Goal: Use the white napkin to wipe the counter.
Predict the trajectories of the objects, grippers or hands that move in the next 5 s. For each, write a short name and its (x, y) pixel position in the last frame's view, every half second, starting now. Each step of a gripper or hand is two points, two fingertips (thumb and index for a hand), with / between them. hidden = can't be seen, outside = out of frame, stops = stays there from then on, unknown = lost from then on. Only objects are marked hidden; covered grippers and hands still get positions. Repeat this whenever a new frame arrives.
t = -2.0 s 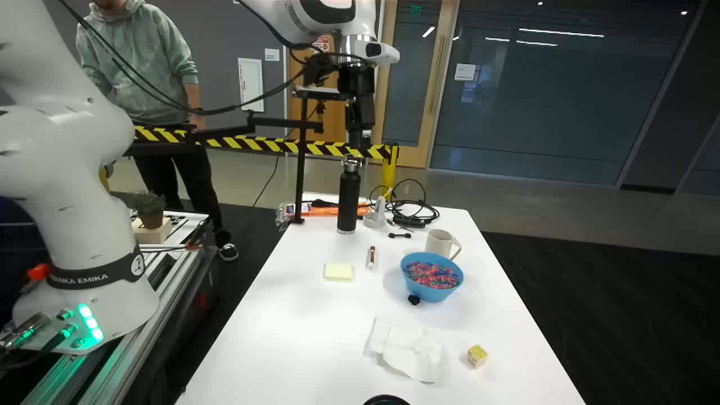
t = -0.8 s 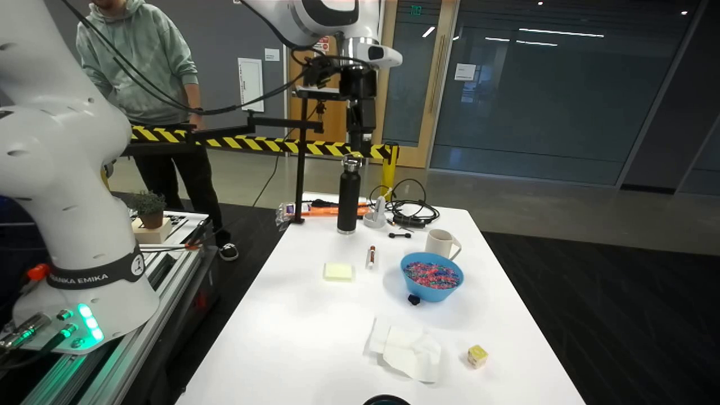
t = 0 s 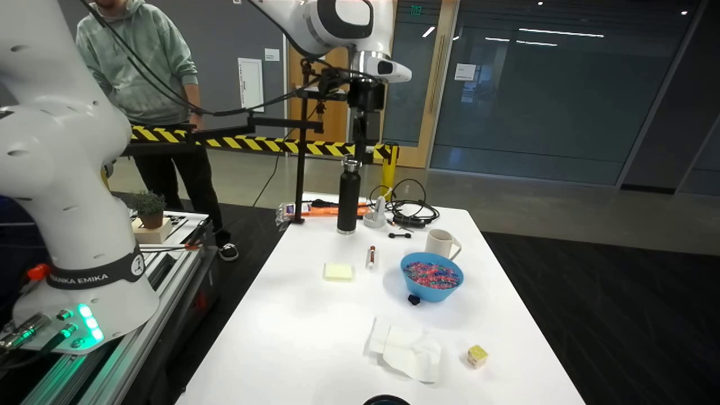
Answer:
bystander's hand with wristwatch: (191, 130)/(196, 139) (191, 130)/(196, 139) (191, 130)/(195, 139) (191, 130)/(195, 139) (191, 130)/(195, 139) (191, 131)/(195, 140) (188, 133)/(192, 142) (175, 137)/(178, 147) (140, 131)/(142, 143) (123, 102)/(124, 111) (110, 29)/(104, 26)
gripper: (369, 164)/(361, 162) (362, 163)/(357, 159) (379, 165)/(376, 159) (402, 172)/(400, 164) (419, 183)/(420, 175) (421, 199)/(425, 190) (407, 227)/(414, 215) (392, 244)/(399, 230) (387, 248)/(395, 234) (362, 274)/(373, 256) (351, 291)/(362, 271)

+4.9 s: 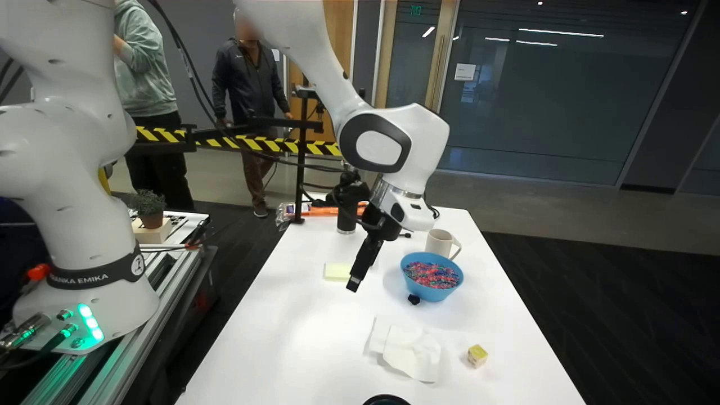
bystander's hand with wristwatch: (106, 34)/(99, 34) (121, 15)/(118, 6) outside outside (162, 36)/(158, 36) (176, 109)/(175, 117) (176, 112)/(175, 120) stops
gripper: (353, 290)/(364, 270) (349, 284)/(359, 263) (363, 287)/(369, 262) (378, 288)/(380, 261) (381, 291)/(383, 264) (395, 280)/(398, 253) (418, 283)/(420, 256) (432, 305)/(436, 275) (429, 332)/(435, 302) (420, 342)/(426, 312) (410, 339)/(416, 310)

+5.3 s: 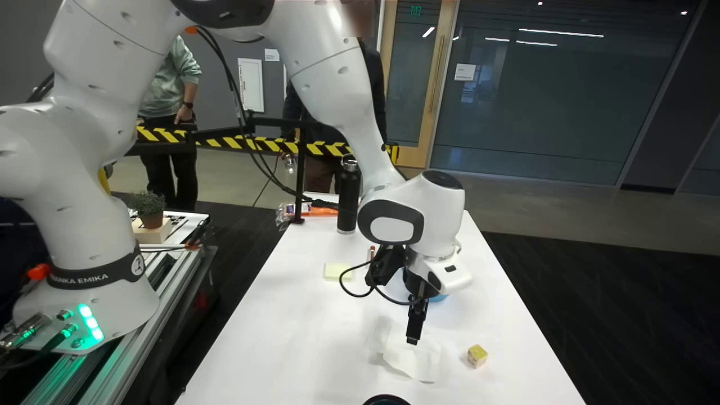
white napkin: (404, 350) (404, 350) (404, 350) (404, 350) (400, 349) (396, 349) (392, 348) (390, 348) (391, 348) (396, 342) (403, 334)
gripper: (412, 342)/(418, 313) (424, 355)/(429, 324) (422, 373)/(429, 340) (411, 379)/(416, 345) (393, 371)/(396, 337) (383, 373)/(383, 339) (381, 370)/(381, 348) (379, 367)/(379, 349) (379, 368)/(379, 345) (380, 362)/(380, 351) (390, 347)/(390, 347)

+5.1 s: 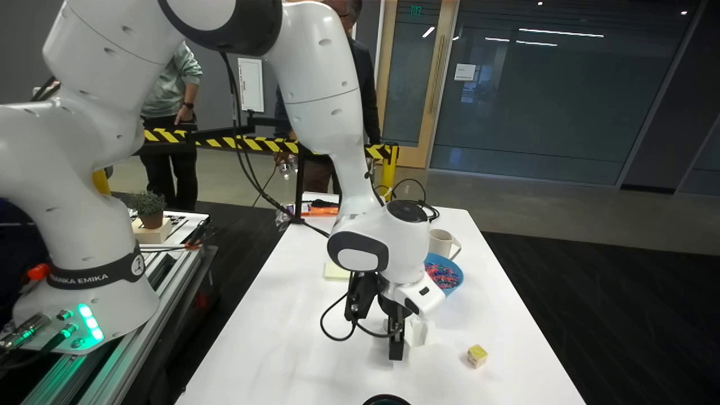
white napkin: (405, 332) (392, 336) (379, 339) (359, 341) (353, 339) (379, 338) (388, 332) (408, 333) (405, 357) (386, 352) (379, 353)
gripper: (393, 344)/(393, 344) (398, 350)/(398, 350) (392, 351)/(392, 351) (341, 344)/(341, 344) (335, 341)/(335, 341) (371, 345)/(371, 345) (378, 336)/(378, 336) (406, 343)/(406, 343) (399, 372)/(399, 372) (370, 362)/(370, 362) (361, 361)/(361, 361)

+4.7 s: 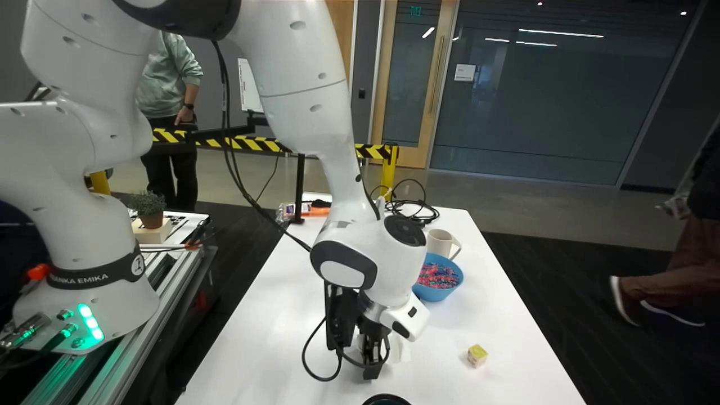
white napkin: (379, 351) (384, 350) (399, 343) (406, 357) (399, 384) (374, 387) (354, 374) (337, 347) (330, 336) (324, 333) (324, 332)
bystander's hand with wristwatch: (178, 116)/(177, 124) (178, 116)/(176, 124) (178, 116)/(177, 124) (178, 116)/(176, 124) (176, 117)/(174, 124) (163, 114)/(160, 122) (156, 111)/(153, 119) (153, 109)/(151, 117) stops
gripper: (363, 359)/(363, 359) (365, 362)/(365, 362) (390, 350)/(390, 350) (397, 368)/(397, 368) outside outside (336, 395)/(336, 395) (312, 358)/(312, 358) (315, 338)/(315, 338) stops

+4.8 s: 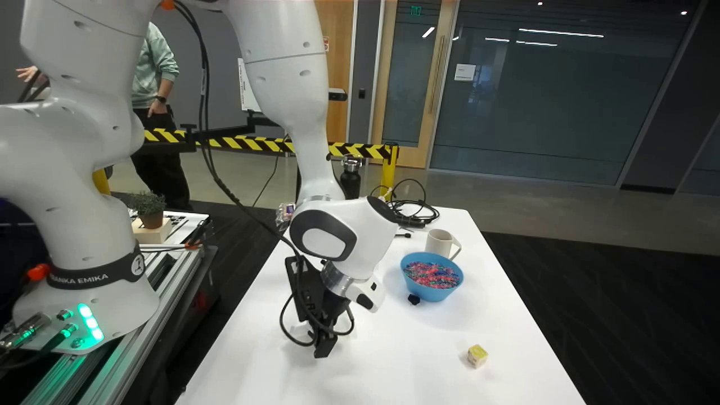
white napkin: (318, 334) (332, 328) (347, 333) (362, 338) (348, 344) (331, 350) (318, 345) (336, 335) (352, 328) (361, 338) (368, 347)
bystander's hand with wristwatch: (151, 108)/(148, 116) (151, 108)/(148, 116) (151, 108)/(148, 116) (151, 108)/(148, 116) (153, 109)/(151, 117) (156, 110)/(154, 118) (163, 111)/(161, 119) (172, 113)/(170, 120) (179, 114)/(178, 121) stops
gripper: (307, 343)/(307, 343) (323, 338)/(323, 338) (342, 340)/(342, 340) (362, 354)/(362, 354) (355, 381)/(355, 381) (322, 377)/(322, 377) (306, 359)/(306, 359) (319, 339)/(319, 339) (350, 334)/(350, 334) (366, 350)/(366, 350) (359, 364)/(359, 364)

